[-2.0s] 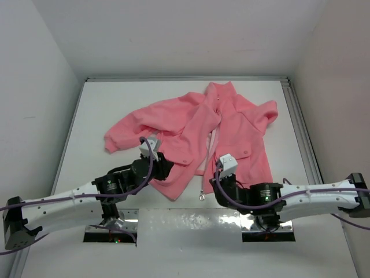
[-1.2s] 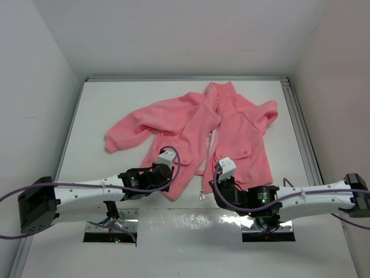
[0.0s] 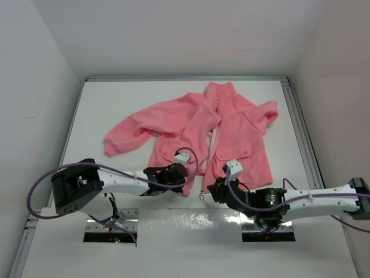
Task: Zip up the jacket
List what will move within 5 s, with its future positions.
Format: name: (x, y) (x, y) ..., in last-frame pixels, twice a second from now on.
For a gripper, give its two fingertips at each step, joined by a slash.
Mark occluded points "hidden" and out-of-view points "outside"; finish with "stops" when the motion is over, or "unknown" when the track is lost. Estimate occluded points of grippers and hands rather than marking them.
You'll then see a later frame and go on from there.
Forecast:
robot's left gripper: (182, 183)/(183, 184) (181, 165)/(182, 165) (175, 163)/(176, 163) (176, 166)/(177, 167) (177, 169)/(179, 170) (177, 171)/(181, 172) (180, 174)/(182, 175) (180, 175)/(182, 175) (182, 177)/(183, 178) (180, 172)/(181, 173) (176, 160)/(177, 161)
robot's right gripper: (208, 186)/(213, 184) (198, 183)/(202, 181) (184, 177)/(191, 175) (181, 174)/(184, 173) (184, 171)/(184, 171) (185, 168)/(186, 168) (183, 171)/(183, 171) (183, 172)/(183, 172) (183, 175)/(183, 175) (183, 176)/(187, 172) (203, 181)/(203, 181)

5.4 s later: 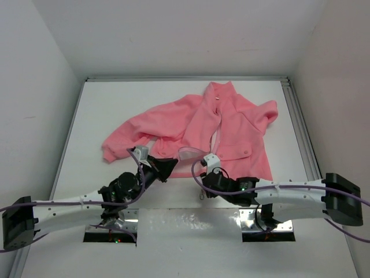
robot's left gripper: (176, 158)/(177, 159) (173, 157)/(174, 158) (174, 158)/(175, 159) (174, 158)/(175, 158) (174, 158)/(175, 159) (175, 159)/(177, 160) (180, 158)/(181, 158) (188, 152)/(189, 152) (190, 152)/(191, 153) (191, 154)/(193, 155) (192, 154)/(194, 155)
robot's right gripper: (204, 186)/(209, 184) (208, 186)/(213, 183) (206, 189)/(212, 186) (203, 191)/(209, 188) (205, 190)/(209, 188) (208, 190)/(209, 189) (201, 178)/(202, 178) (201, 162)/(201, 162) stops

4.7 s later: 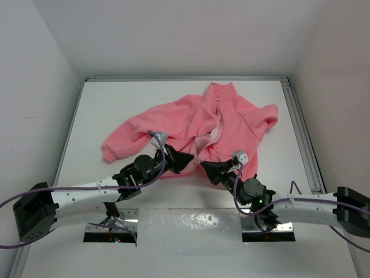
pink jacket: (201, 133) (201, 133) (201, 133) (201, 133) (201, 133) (201, 133) (201, 133) (199, 135) (198, 139) (198, 140) (197, 143)
robot's left gripper: (192, 154)/(193, 155) (192, 154)/(194, 155) (192, 155)/(193, 155) (192, 155)/(194, 156) (192, 156)/(194, 156) (193, 155)/(194, 156) (192, 159)/(193, 159) (194, 164)/(195, 164) (189, 168)/(190, 169) (195, 176)/(195, 176) (194, 185)/(194, 185)
robot's right gripper: (202, 162)/(202, 162) (202, 162)/(202, 162) (202, 162)/(202, 162) (202, 161)/(202, 161) (202, 160)/(202, 160) (202, 158)/(202, 158) (201, 158)/(201, 158) (199, 160)/(199, 160) (200, 162)/(200, 161) (201, 165)/(201, 165) (199, 179)/(210, 175)

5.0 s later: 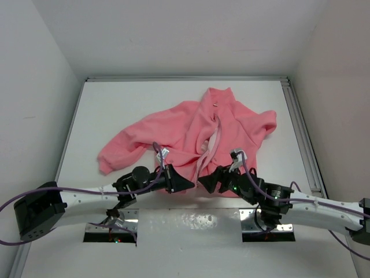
robot's left gripper: (194, 184)/(194, 184) (194, 185)/(194, 185) (193, 186)/(193, 186) (193, 187)/(193, 187) (192, 188)/(192, 188) (191, 187)/(191, 187) (191, 186)/(191, 186) (190, 186)/(191, 186) (191, 186)/(191, 186) (190, 187)/(191, 186) (188, 190)/(189, 190)
robot's right gripper: (199, 178)/(210, 174) (201, 188)/(208, 185) (199, 189)/(205, 186) (198, 187)/(201, 186) (200, 185)/(201, 184) (203, 200)/(212, 188) (201, 196)/(202, 193) (197, 198)/(202, 190) (196, 194)/(200, 189) (199, 190)/(199, 190) (198, 188)/(198, 188)

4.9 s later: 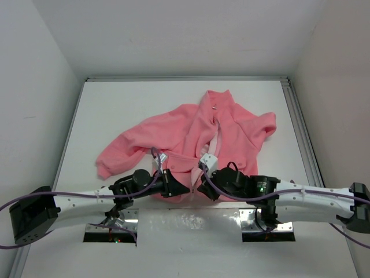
pink jacket: (196, 148) (196, 148) (196, 148) (196, 148) (196, 148) (196, 148) (196, 147) (196, 147) (196, 147) (197, 146) (217, 131)
robot's left gripper: (188, 190)/(189, 190) (188, 192)/(189, 192) (188, 193)/(189, 193) (188, 193)/(189, 193) (188, 192)/(189, 192) (188, 190)/(189, 190) (191, 187)/(192, 187) (189, 189)/(194, 191) (163, 151)/(167, 151) (162, 151)/(163, 151) (181, 117)/(186, 116)
robot's right gripper: (198, 188)/(198, 188) (196, 191)/(197, 191) (196, 194)/(196, 193) (195, 195)/(196, 194) (197, 189)/(197, 188) (196, 182)/(196, 182) (199, 176)/(199, 176) (209, 174)/(209, 173) (215, 177)/(215, 177) (209, 179)/(209, 179) (195, 174)/(195, 174)

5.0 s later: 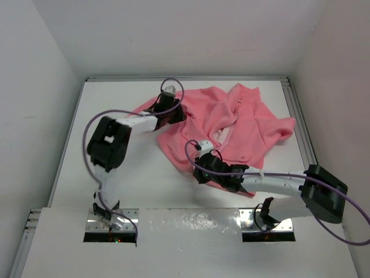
pink jacket: (218, 130) (217, 130) (217, 130) (217, 130) (217, 130) (217, 130) (216, 131) (214, 136) (210, 143) stops
robot's left gripper: (179, 118)/(185, 117) (176, 171)/(182, 170) (184, 173)/(191, 171) (190, 171)/(196, 168) (192, 168)/(197, 165) (195, 167)/(196, 167) (191, 170)/(192, 170) (183, 170)/(184, 169) (173, 185)/(174, 184) (171, 185)/(175, 184) (173, 185)/(179, 183)
robot's right gripper: (194, 174)/(194, 174) (195, 171)/(195, 171) (199, 171)/(199, 171) (200, 173)/(200, 173) (200, 175)/(200, 175) (199, 174)/(199, 174) (201, 169)/(201, 169) (197, 159)/(197, 159) (215, 149)/(215, 149) (196, 184)/(196, 184) (191, 180)/(192, 180)

